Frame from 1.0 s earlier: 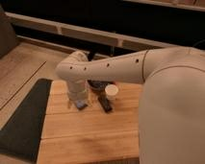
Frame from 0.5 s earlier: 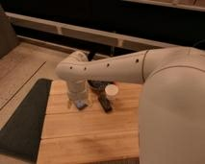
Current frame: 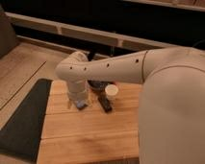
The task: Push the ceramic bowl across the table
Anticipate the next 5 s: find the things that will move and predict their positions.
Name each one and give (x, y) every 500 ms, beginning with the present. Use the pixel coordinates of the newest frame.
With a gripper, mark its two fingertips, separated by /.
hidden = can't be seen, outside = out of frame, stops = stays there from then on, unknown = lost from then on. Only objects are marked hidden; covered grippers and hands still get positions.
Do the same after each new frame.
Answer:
robot's right gripper: (71, 108)/(91, 106) (71, 108)/(91, 106) (71, 108)/(91, 106) (77, 92)/(96, 88) (78, 82)/(96, 76) (89, 85)/(107, 79) (93, 85)/(110, 79) (92, 85)/(109, 79) (98, 92)/(113, 85) (94, 90)/(106, 81) (93, 91)/(103, 82)

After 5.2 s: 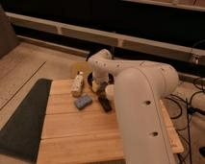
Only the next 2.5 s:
dark ceramic bowl: (101, 81) (100, 81) (100, 81) (100, 81) (98, 79) (95, 77)
white paper cup: (111, 92) (113, 93) (113, 96) (114, 99) hidden hidden
robot's right gripper: (94, 91)/(105, 82) (99, 95)/(110, 86) (103, 96)/(114, 87) (106, 98)/(117, 90) (102, 96)/(113, 89) (101, 88)/(110, 79)

